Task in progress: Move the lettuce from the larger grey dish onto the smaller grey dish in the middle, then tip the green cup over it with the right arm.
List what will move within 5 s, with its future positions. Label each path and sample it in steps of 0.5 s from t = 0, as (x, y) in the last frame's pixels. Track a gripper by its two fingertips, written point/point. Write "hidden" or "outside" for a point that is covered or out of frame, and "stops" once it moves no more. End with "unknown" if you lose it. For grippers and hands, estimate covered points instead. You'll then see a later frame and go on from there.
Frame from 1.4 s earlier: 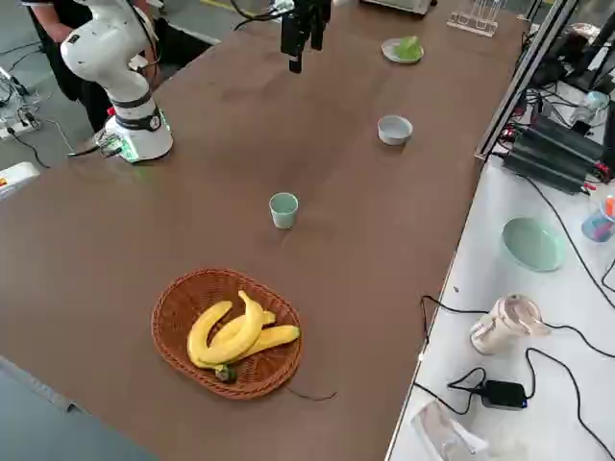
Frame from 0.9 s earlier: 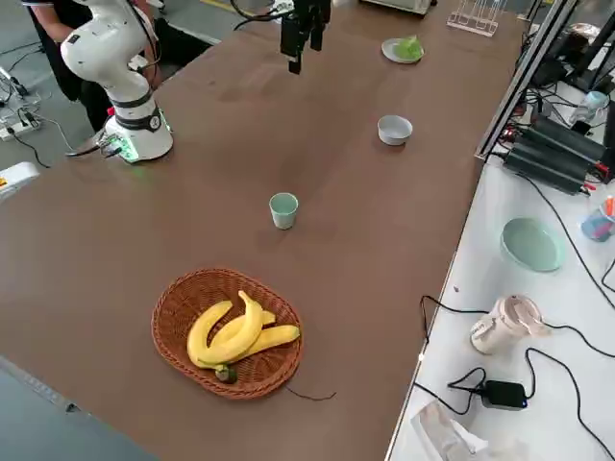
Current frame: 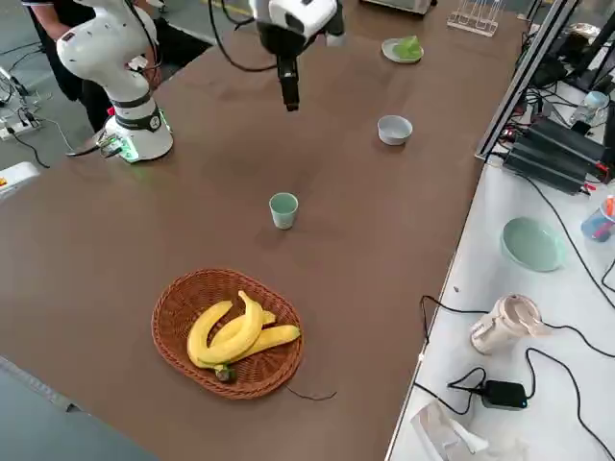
green lettuce leaf: (408, 49) (408, 50) (408, 50) (408, 51) (411, 50) (413, 49) (415, 47) (418, 44) (419, 47) (412, 72) (405, 97)
robot's left gripper: outside (413, 29)/(413, 19) (410, 38)/(409, 29) (406, 49)/(406, 42) (408, 51)/(408, 43) (410, 47)/(410, 46) (414, 44)/(414, 44) (416, 36)/(416, 35) (413, 47)/(413, 46) (407, 74)/(406, 74) (397, 100)/(397, 100)
robot's right gripper: (294, 109)/(289, 75) (291, 161)/(269, 130) (281, 203)/(253, 182) (280, 218)/(251, 203) (279, 233)/(252, 219) (285, 237)/(259, 223) (291, 238)/(266, 223) (295, 237)/(269, 222) (300, 227)/(274, 214) (295, 226)/(269, 213) (293, 220)/(268, 208)

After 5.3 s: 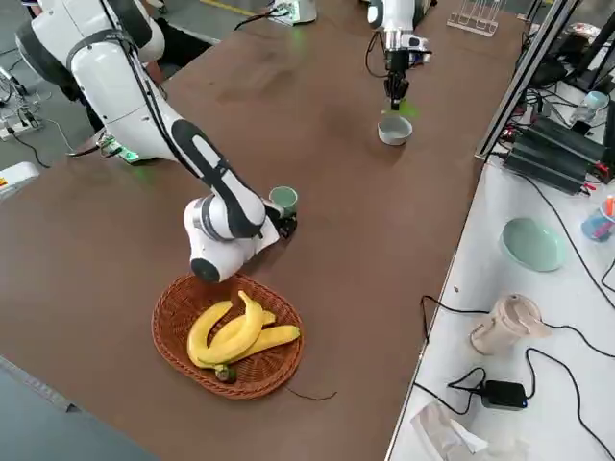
green cup: (283, 204) (298, 197) (315, 189) (335, 180) (355, 170) (374, 155) (390, 131) (399, 116) (396, 114) (393, 110) (392, 109)
robot's left gripper: (396, 108)/(395, 108) (395, 111)/(394, 111) (397, 111)/(396, 110) (403, 110)/(399, 109) (415, 101)/(403, 100) (443, 40)/(427, 35) outside outside outside outside outside
robot's right gripper: (294, 215)/(273, 205) (303, 208)/(285, 199) (322, 203)/(305, 192) (334, 202)/(317, 190) (354, 195)/(337, 182) (377, 173)/(362, 160) (392, 152)/(380, 137) (397, 129)/(386, 114) (392, 131)/(382, 116) (388, 126)/(381, 110) (383, 127)/(379, 109)

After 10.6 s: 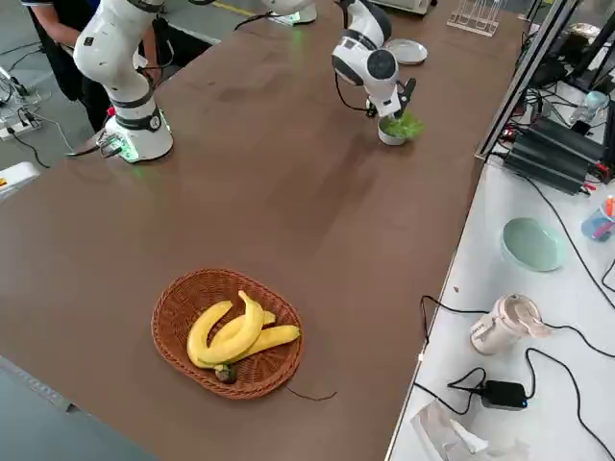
green cup: (390, 105) (390, 105) (389, 106) (390, 107) (393, 115) (377, 138) (330, 177) (314, 189) (299, 200) (289, 208) (289, 210)
robot's right gripper: (375, 112)/(382, 95) (371, 110)/(381, 94) (370, 110)/(383, 95) (371, 110)/(384, 96) (373, 118)/(379, 99) (378, 152)/(367, 134) (337, 189)/(318, 178) (308, 205)/(288, 199) (301, 213)/(282, 206) (302, 218)/(276, 208) (298, 230)/(271, 219)

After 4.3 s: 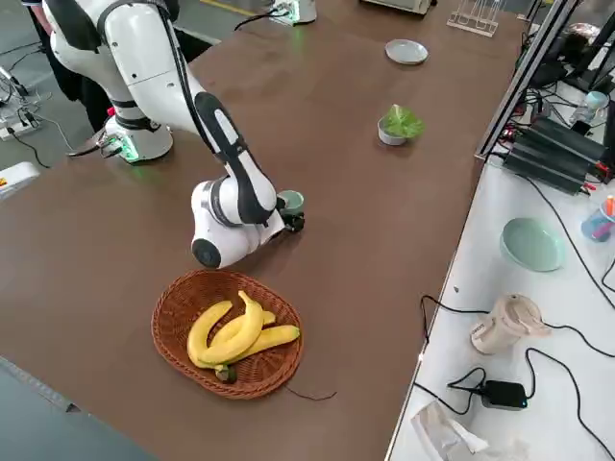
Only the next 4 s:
robot's right gripper: (302, 216)/(280, 208) (301, 222)/(274, 212) (302, 240)/(274, 225) (342, 229)/(320, 204) (369, 200)/(363, 169) (372, 157)/(377, 126) (356, 141)/(363, 111) (323, 95)/(337, 69) (314, 63)/(329, 41)

